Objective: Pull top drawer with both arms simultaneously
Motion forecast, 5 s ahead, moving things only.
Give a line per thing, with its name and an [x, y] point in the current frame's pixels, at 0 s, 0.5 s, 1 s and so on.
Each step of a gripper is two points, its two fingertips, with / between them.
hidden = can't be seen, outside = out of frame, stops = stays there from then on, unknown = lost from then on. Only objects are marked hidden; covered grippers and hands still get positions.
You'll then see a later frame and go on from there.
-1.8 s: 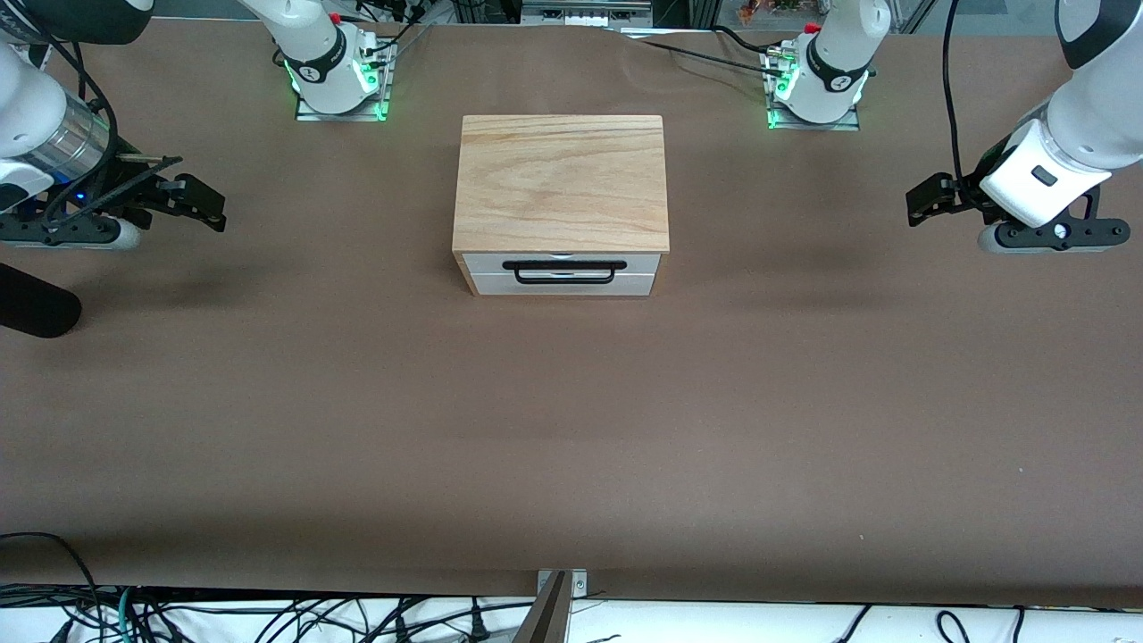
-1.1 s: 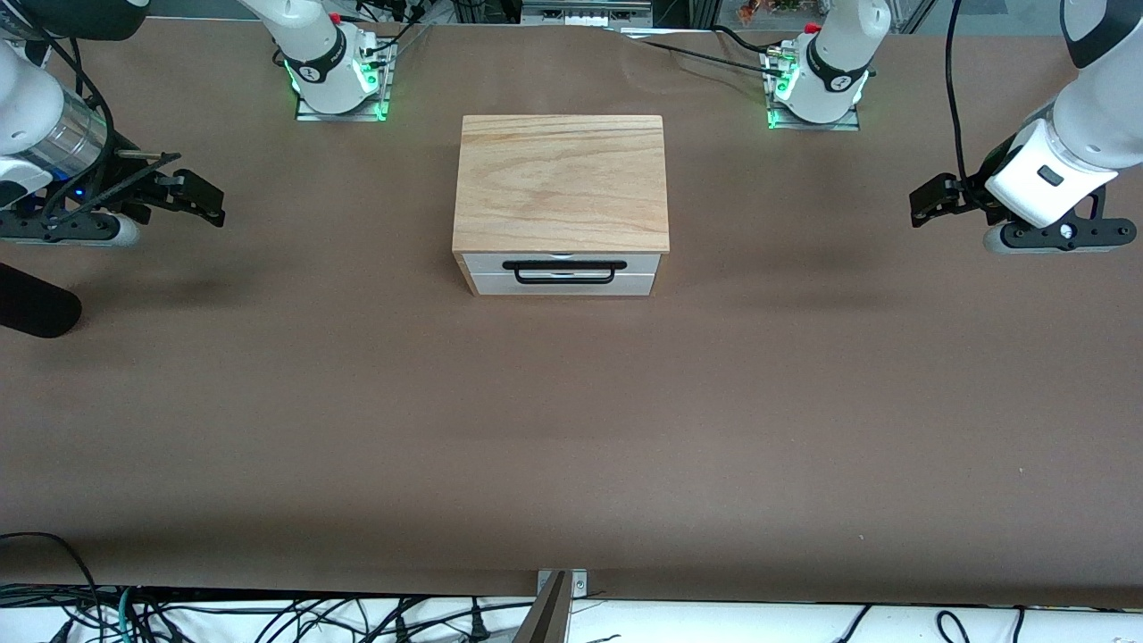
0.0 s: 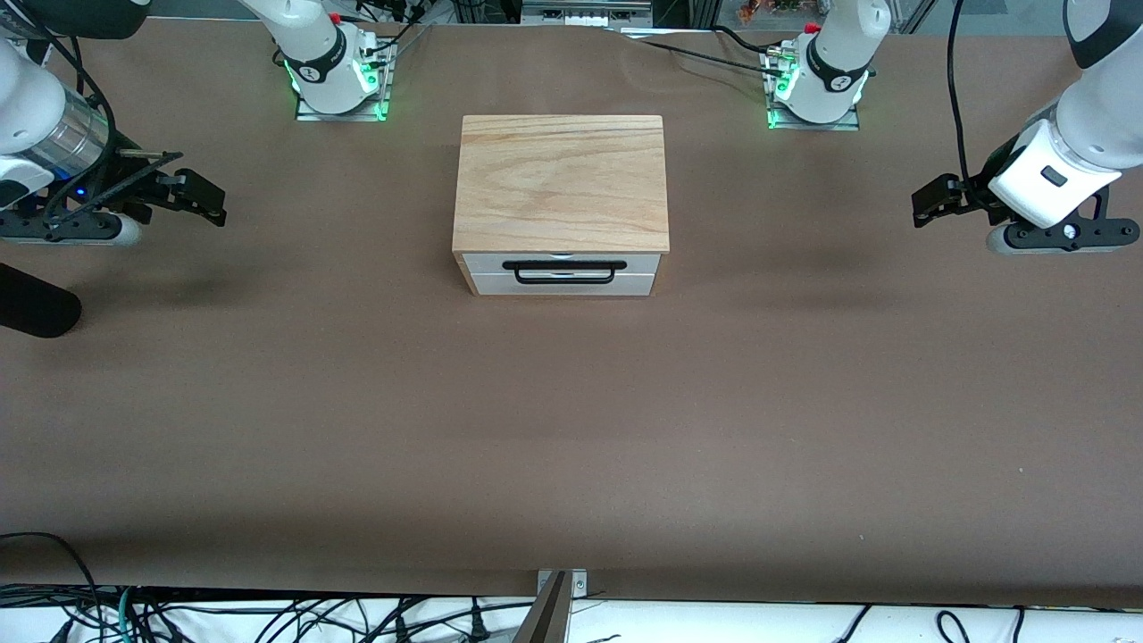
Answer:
robot's left gripper: [918, 219]/[987, 217] [918, 219]/[987, 217] [909, 225]/[976, 224] [812, 278]/[857, 278] [728, 288]/[751, 292] [666, 287]/[672, 301] [620, 271]/[623, 290] [612, 267]/[614, 285] [601, 267]/[601, 278] stops
robot's right gripper: [151, 219]/[219, 221] [154, 219]/[222, 220] [165, 222]/[232, 223] [234, 238]/[289, 235] [354, 274]/[389, 262] [450, 290]/[469, 270] [498, 285]/[504, 263] [521, 287]/[523, 268] [531, 273]/[531, 267] stops

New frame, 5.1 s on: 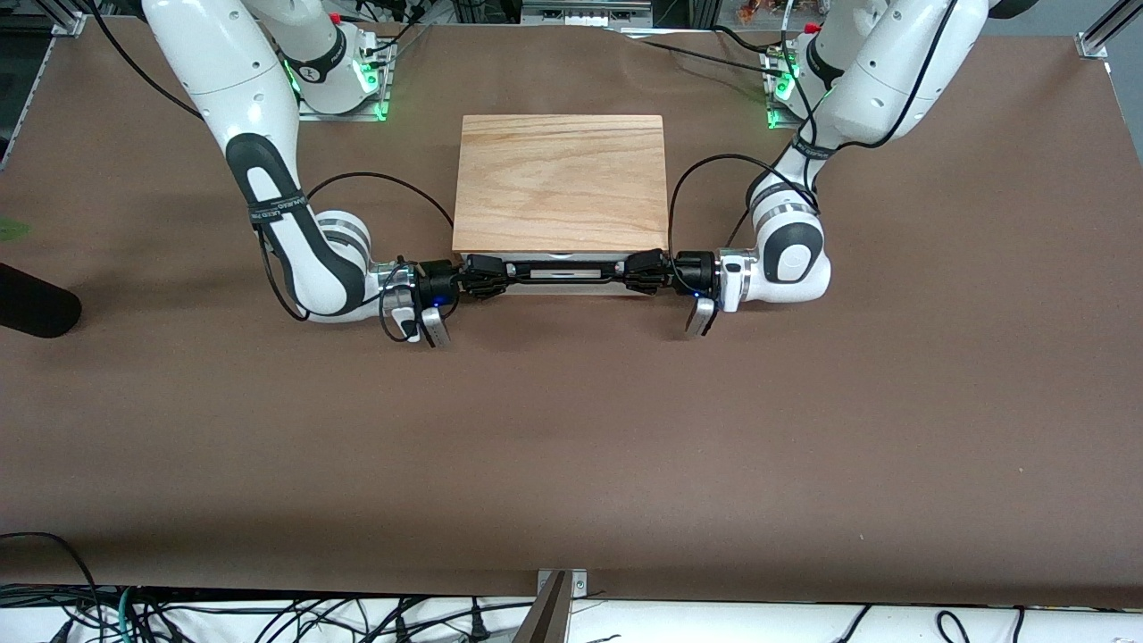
wooden drawer with white front and black handle: [563, 214] [563, 216] [563, 229] [563, 242] [563, 257] [563, 275] [563, 286] stops
robot's left gripper: [601, 270]/[601, 274] [601, 271]/[601, 275] [603, 282]/[602, 286] [604, 299]/[603, 303] [605, 319]/[604, 323] [606, 340]/[605, 343] [606, 352]/[605, 355] [607, 353]/[605, 356] [609, 356]/[608, 358] [645, 371]/[643, 377] [680, 365]/[681, 372]
robot's right gripper: [531, 273]/[531, 269] [531, 274]/[531, 270] [532, 285]/[532, 281] [532, 302]/[532, 298] [532, 322]/[532, 319] [532, 343]/[532, 340] [532, 354]/[532, 351] [532, 357]/[532, 354] [488, 385]/[481, 368] [465, 385]/[463, 365] [402, 366]/[422, 345]

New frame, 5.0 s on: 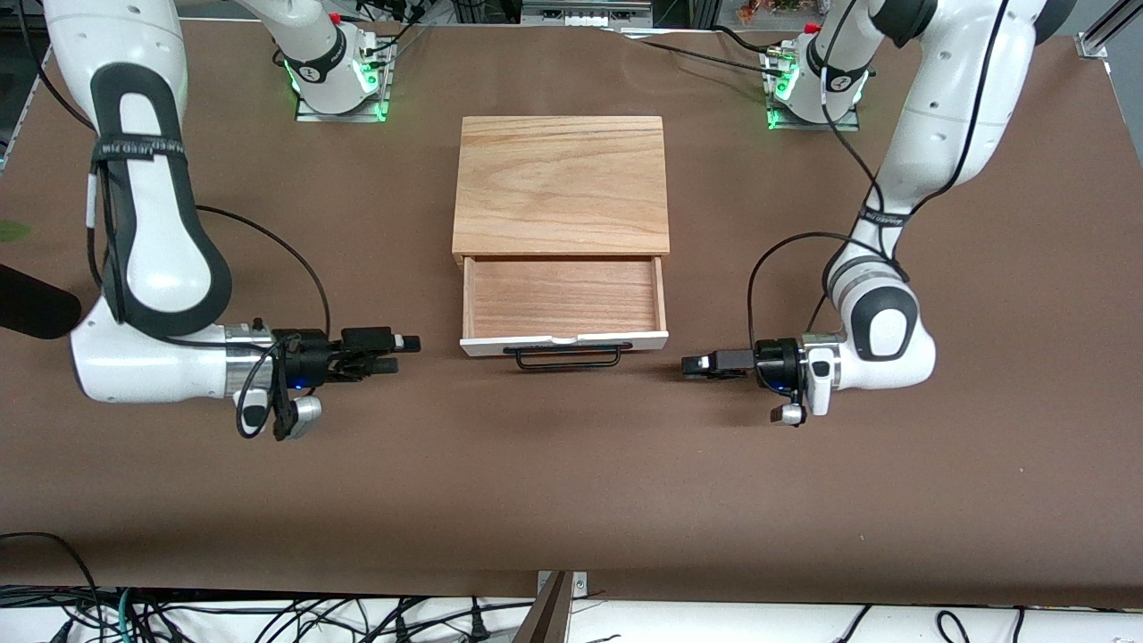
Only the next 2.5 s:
robot's left gripper: [682, 363]/[683, 370] [742, 304]/[762, 315] [842, 212]/[892, 229] [930, 194]/[1001, 206] [952, 195]/[1026, 205] [943, 200]/[1015, 202]
robot's right gripper: [395, 364]/[417, 344] [281, 332]/[331, 309] [175, 281]/[242, 259] [137, 234]/[206, 224] [98, 230]/[169, 227] [107, 232]/[179, 229]

